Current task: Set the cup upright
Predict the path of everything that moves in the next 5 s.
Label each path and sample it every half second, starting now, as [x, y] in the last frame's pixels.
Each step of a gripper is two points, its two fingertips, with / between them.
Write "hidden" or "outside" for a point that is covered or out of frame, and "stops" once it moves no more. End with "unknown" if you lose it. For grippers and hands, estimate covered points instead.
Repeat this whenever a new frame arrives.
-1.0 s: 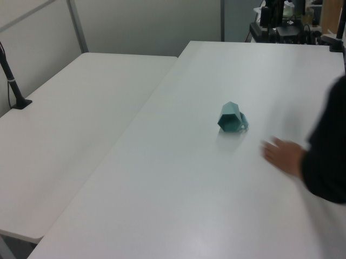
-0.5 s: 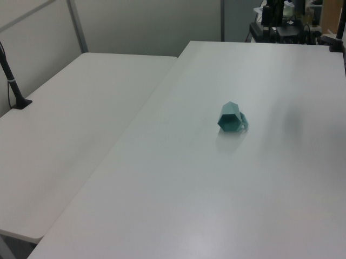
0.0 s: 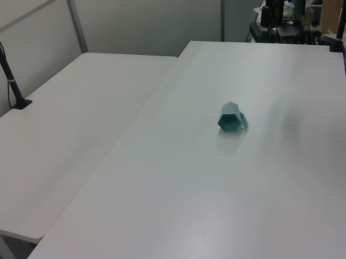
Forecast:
teal hexagonal mug: [232, 117] [232, 117] [232, 117] [232, 117] [232, 117] [232, 117] [232, 117] [232, 117] [233, 107] [234, 90] [242, 94]
gripper: [277, 24]/[270, 34] [260, 33]/[252, 48] [235, 66]/[228, 91] [229, 85]/[226, 111] [234, 94]/[230, 119] [235, 94]/[229, 118] [235, 98]/[231, 116] [233, 105]/[233, 108] [233, 101]/[233, 102] [242, 77]/[241, 78] [250, 85]/[249, 85]

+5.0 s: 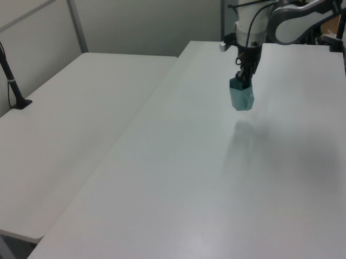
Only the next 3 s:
teal hexagonal mug: [242, 94] [251, 97] [251, 105] [250, 108] stops
gripper: [249, 85]/[249, 85] [258, 89]/[258, 89] [259, 99]/[258, 99] [261, 98]/[256, 101] [260, 64]/[247, 72] [269, 29]/[259, 38] [271, 29]/[263, 38]

